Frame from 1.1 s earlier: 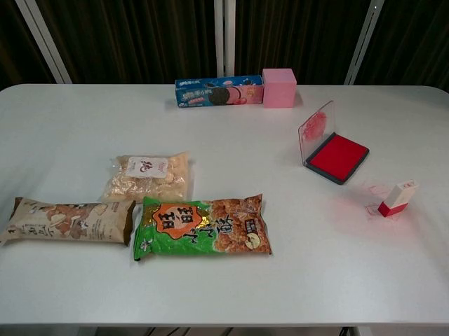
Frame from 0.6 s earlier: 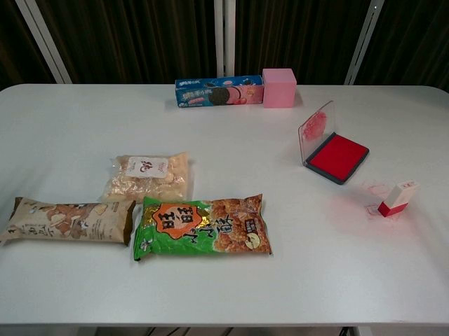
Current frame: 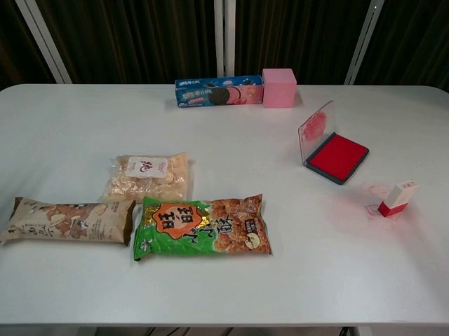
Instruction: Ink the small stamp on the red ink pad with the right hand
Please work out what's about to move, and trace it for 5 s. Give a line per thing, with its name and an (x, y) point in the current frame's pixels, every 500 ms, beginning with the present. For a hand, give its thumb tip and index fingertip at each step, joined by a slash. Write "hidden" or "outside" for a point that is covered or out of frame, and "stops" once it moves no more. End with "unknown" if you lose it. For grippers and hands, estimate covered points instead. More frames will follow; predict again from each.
small white and red stamp: (398, 199) (398, 199) (398, 199) (398, 199) (398, 199) (400, 194) (394, 168) (373, 140) (356, 142) (347, 147) (363, 118)
right robot hand: outside (440, 188)/(418, 138) (419, 203)/(386, 168) (407, 208)/(386, 184) (402, 206)/(390, 189) (400, 199)/(394, 186) (394, 174)/(389, 161) (371, 145)/(365, 133) (354, 147)/(347, 135) (345, 153)/(337, 141) (362, 123)/(356, 111)

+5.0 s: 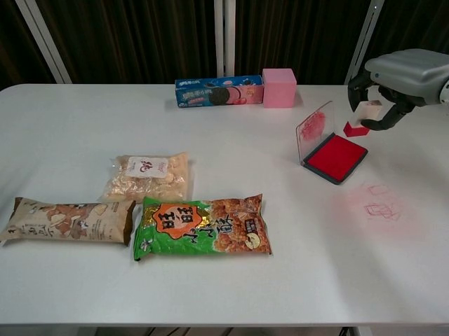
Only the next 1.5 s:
small white and red stamp: (363, 118) (397, 175) (399, 201) (398, 202)
right robot hand: (362, 123)/(356, 111) (398, 180)/(391, 167) (402, 206)/(392, 194) (402, 208)/(391, 197)

